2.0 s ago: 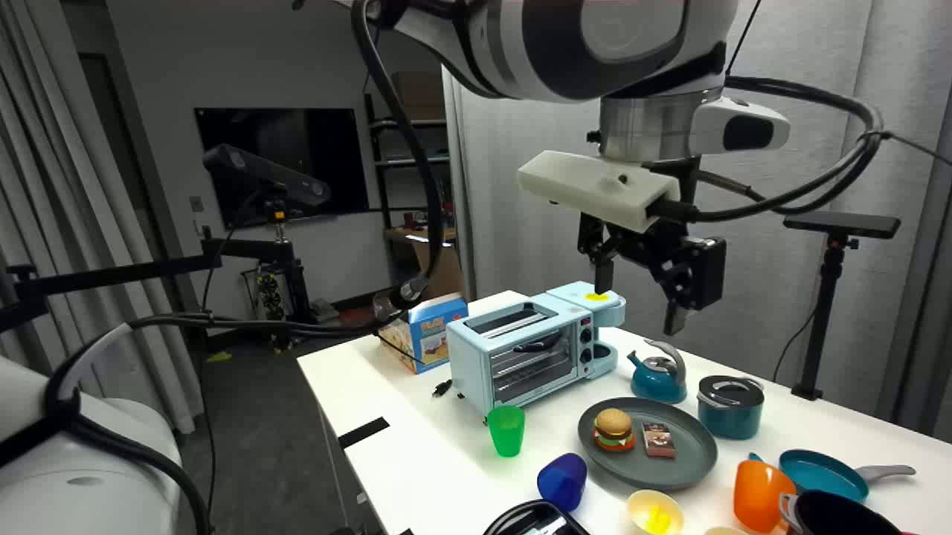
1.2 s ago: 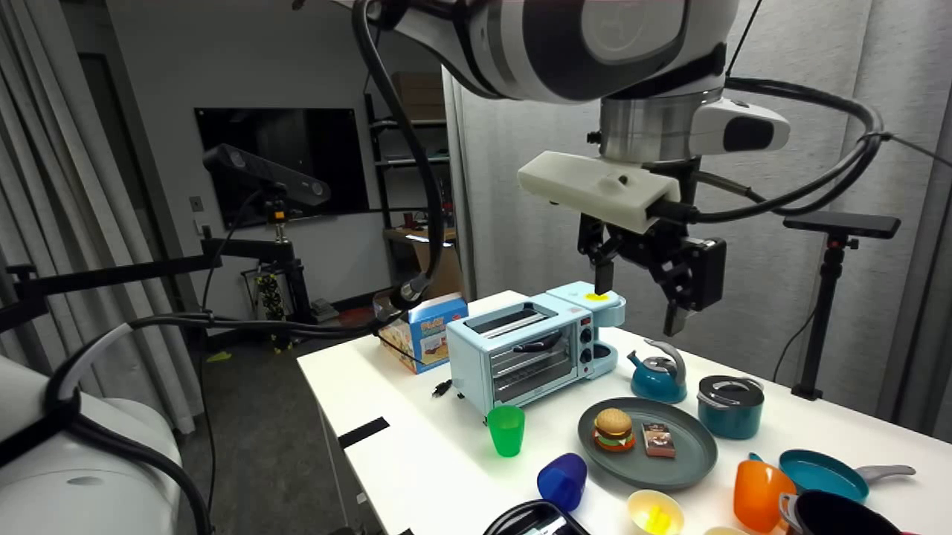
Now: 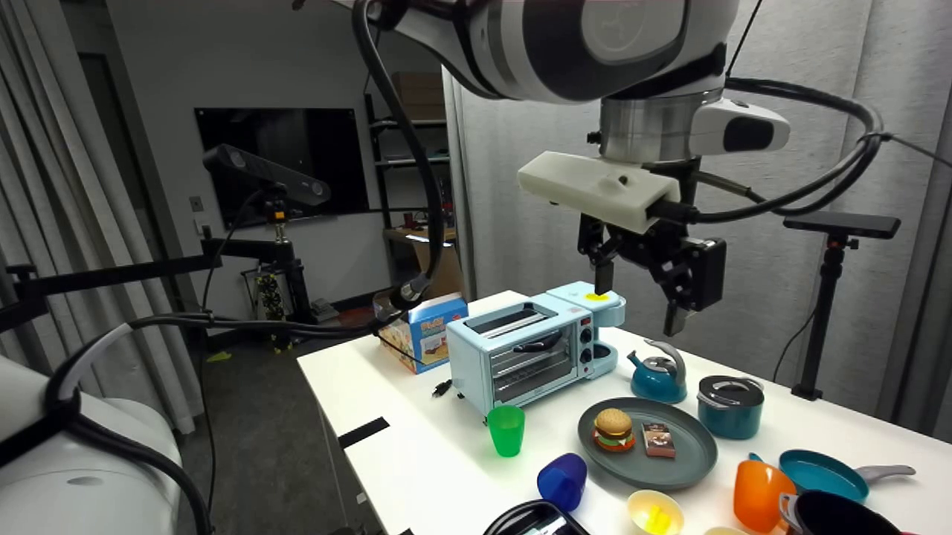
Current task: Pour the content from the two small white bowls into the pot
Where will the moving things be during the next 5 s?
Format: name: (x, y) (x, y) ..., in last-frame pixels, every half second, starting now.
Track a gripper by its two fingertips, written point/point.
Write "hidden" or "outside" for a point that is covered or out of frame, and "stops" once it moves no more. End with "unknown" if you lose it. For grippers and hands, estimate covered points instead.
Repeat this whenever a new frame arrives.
gripper: (674, 332)/(609, 296) (675, 334)/(609, 297) (723, 375)/(648, 333) (782, 461)/(693, 412) (780, 529)/(691, 471) (780, 531)/(691, 473) outside/(686, 491) outside/(698, 511) outside/(707, 533) stops

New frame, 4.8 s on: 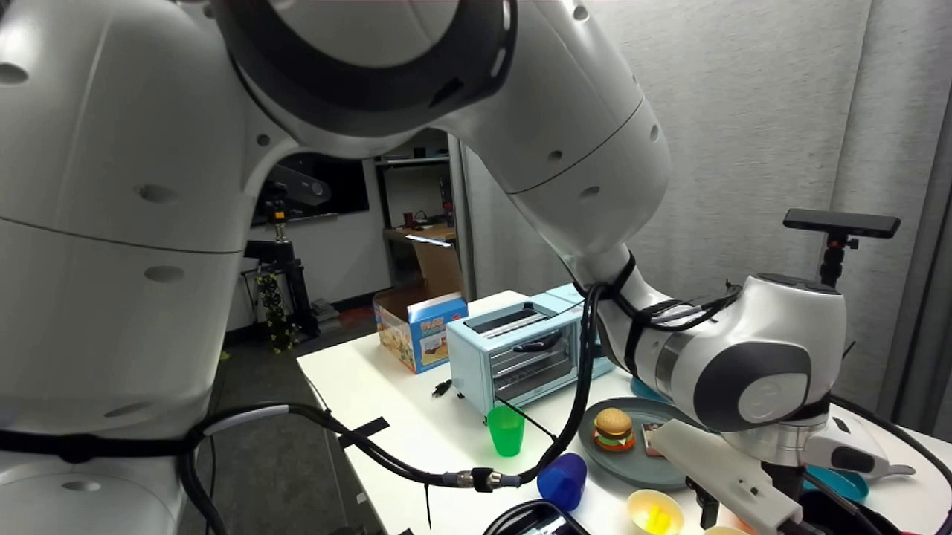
small white bowl: (726, 534) (726, 534) (726, 534) (726, 534) (726, 534) hidden hidden (742, 534) (736, 534) (726, 526) (708, 504)
gripper: outside/(711, 531) outside/(713, 532) outside/(712, 532) outside/(714, 531) outside outside outside outside outside outside (741, 533)/(738, 531)

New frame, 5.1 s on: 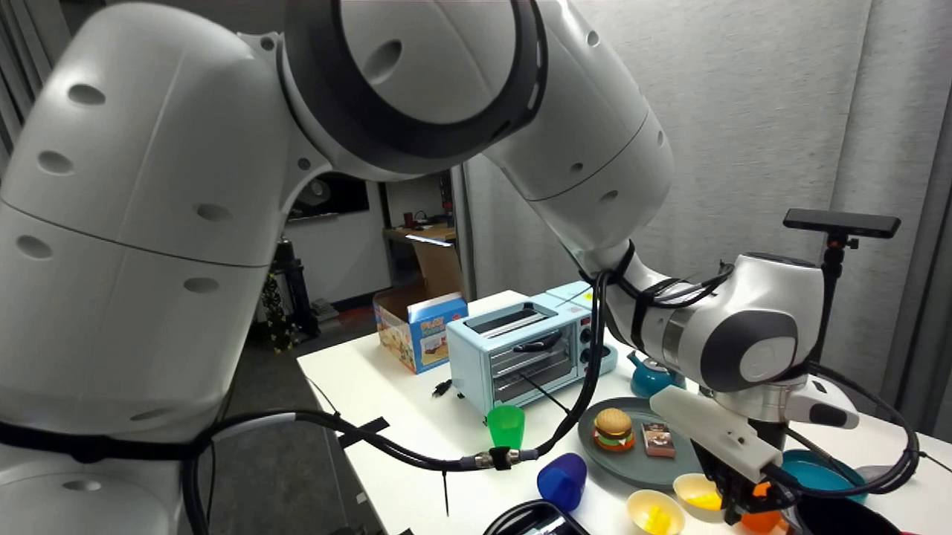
small white bowl: (702, 496) (704, 499) (702, 503) (698, 504) (709, 500) (758, 489) (835, 490) (866, 495) (886, 502) (899, 519) (882, 511)
gripper: (733, 524)/(731, 522) (736, 523)/(733, 521) (736, 534)/(734, 533) (732, 534)/(729, 533) outside/(732, 533) (790, 511)/(787, 508) (875, 516)/(872, 514) outside/(923, 533) (929, 518)/(925, 516) outside (926, 519)/(922, 518)

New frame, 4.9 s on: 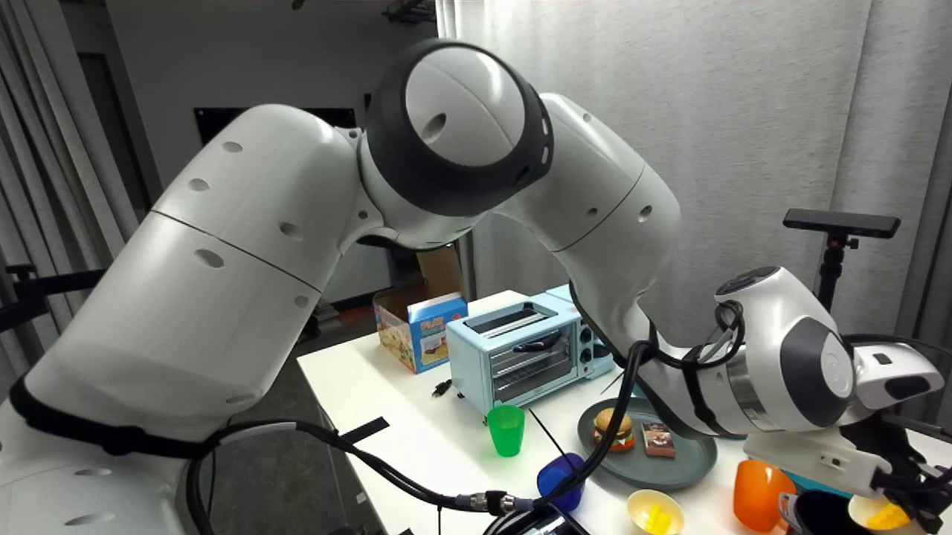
small white bowl: (884, 514) (871, 491) (870, 471) (887, 458) (898, 453) (900, 447) (910, 435) (924, 421) (925, 406) (929, 407) (932, 432)
gripper: (931, 527)/(928, 526) (909, 480)/(906, 479) (898, 476)/(895, 476) (916, 451)/(913, 451) (930, 442)/(927, 442) (925, 431)/(922, 432) (930, 412)/(927, 413) outside/(951, 403) (951, 377)/(948, 379) outside/(950, 378) outside

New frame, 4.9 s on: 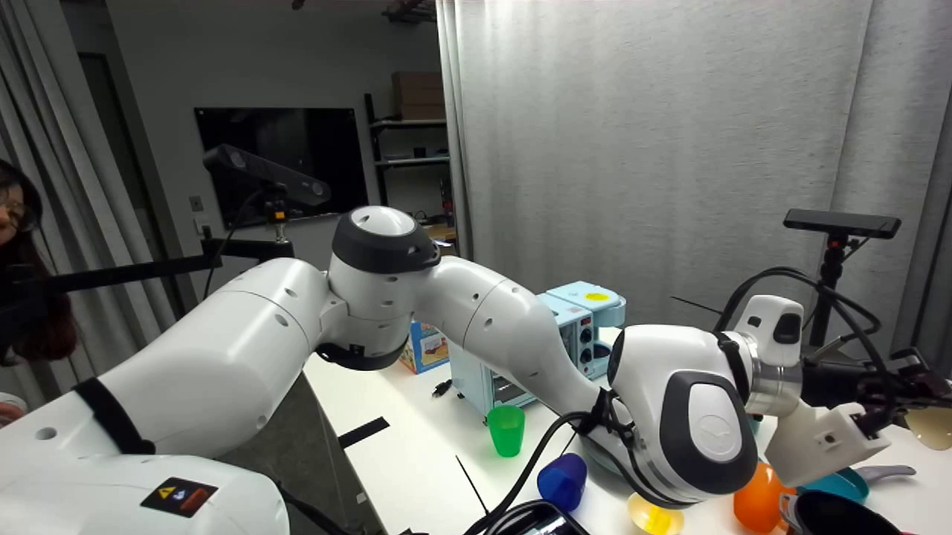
small white bowl: (936, 425) (923, 452) (900, 473) (856, 476) (822, 476) (808, 460) (785, 455) (758, 483) hidden hidden hidden
gripper: outside outside (927, 469)/(924, 468) (883, 481)/(880, 480) (846, 488)/(843, 487) (835, 467)/(832, 466) (814, 466)/(812, 464) (783, 496)/(781, 495) outside outside outside

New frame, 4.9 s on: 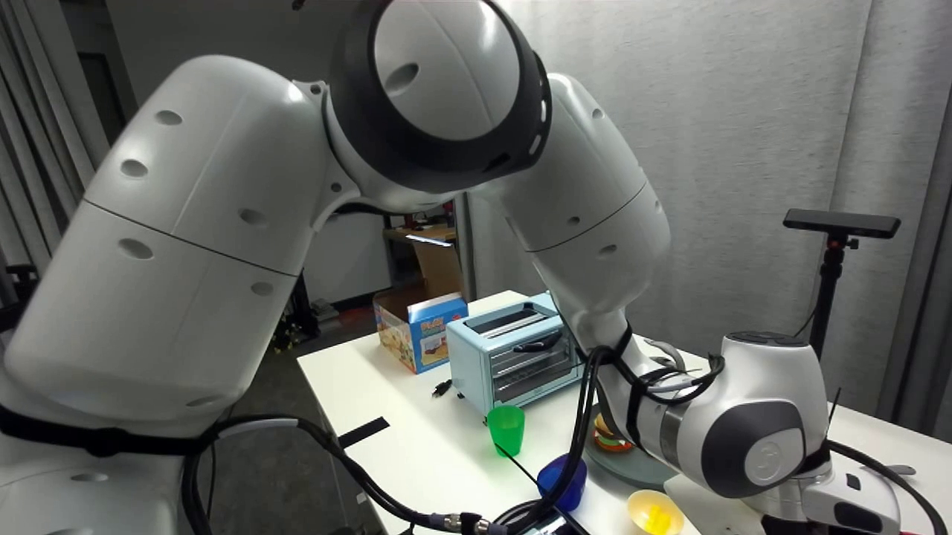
small white bowl: (654, 514) (654, 514) (654, 514) (654, 514) (654, 514) (654, 514) (654, 514) (655, 514) (656, 514) (667, 513) (680, 512)
gripper: outside outside outside outside outside/(698, 516) outside/(670, 522) outside/(651, 511) outside/(665, 517) outside/(662, 522) outside/(678, 529) (694, 528)/(692, 527)

